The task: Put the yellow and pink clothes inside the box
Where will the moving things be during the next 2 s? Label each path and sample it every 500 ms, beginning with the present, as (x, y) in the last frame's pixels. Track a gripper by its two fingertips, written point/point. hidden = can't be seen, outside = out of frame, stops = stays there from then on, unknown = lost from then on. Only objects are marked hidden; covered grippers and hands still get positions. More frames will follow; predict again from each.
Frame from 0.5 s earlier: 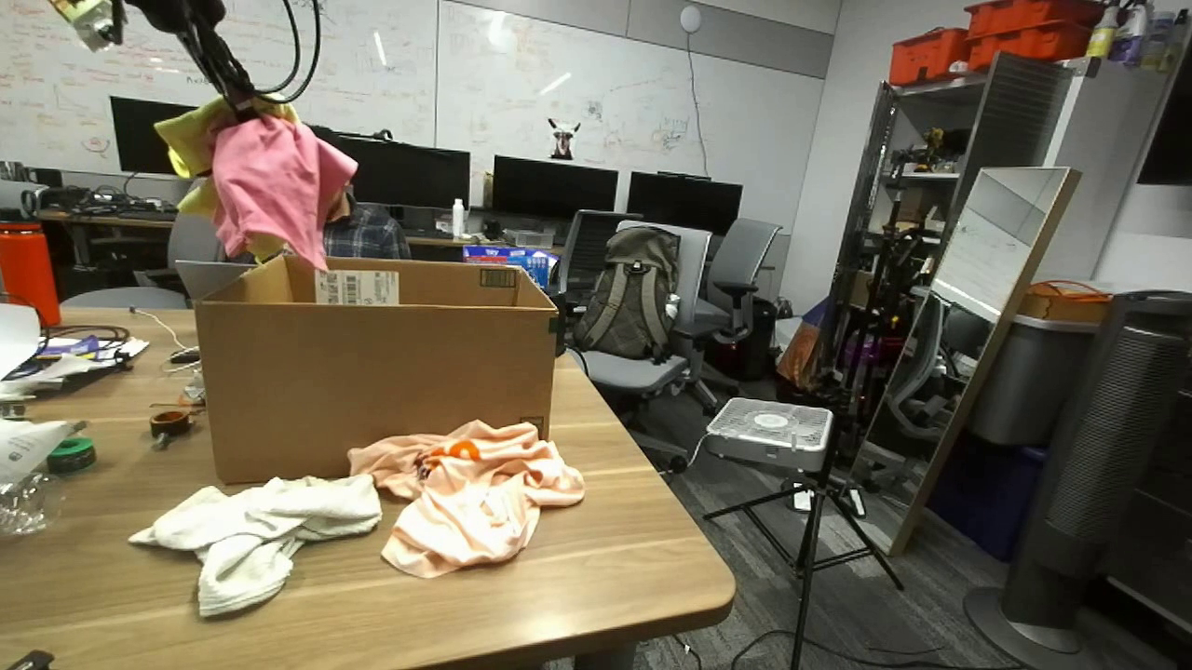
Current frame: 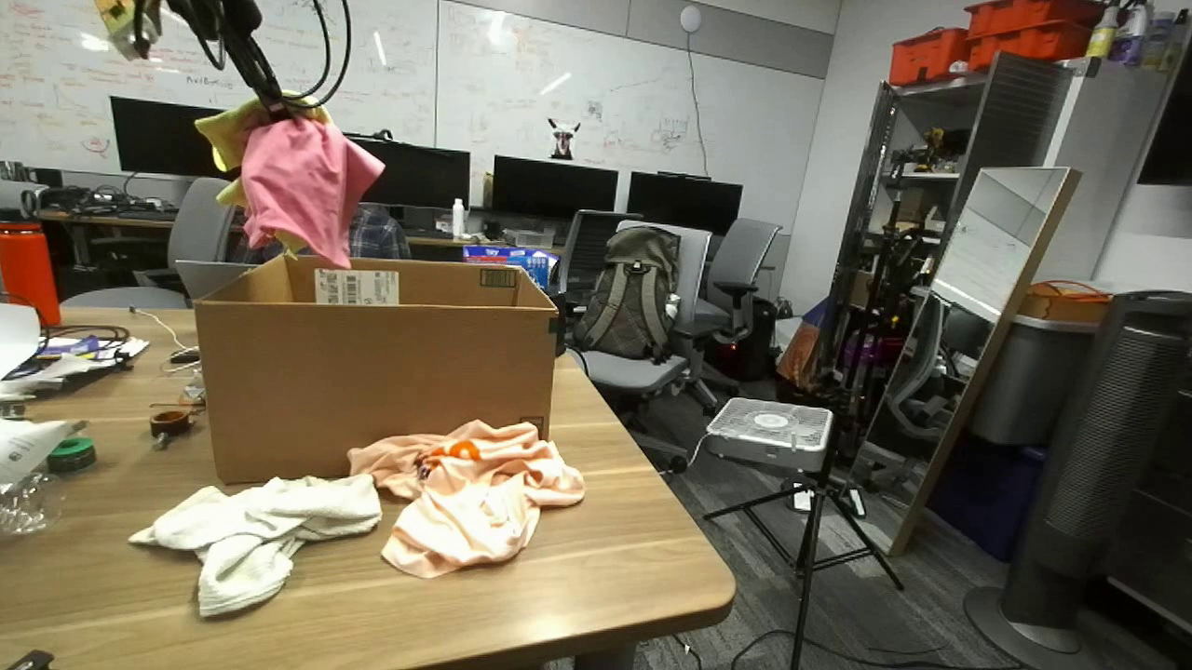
pink cloth: (305, 184) (321, 289) hidden hidden hidden
yellow cloth: (266, 164) (299, 265) hidden hidden hidden
gripper: (287, 124)/(285, 121) (308, 131)/(301, 119) (311, 143)/(291, 115) (335, 179)/(306, 155) (378, 180)/(336, 162)

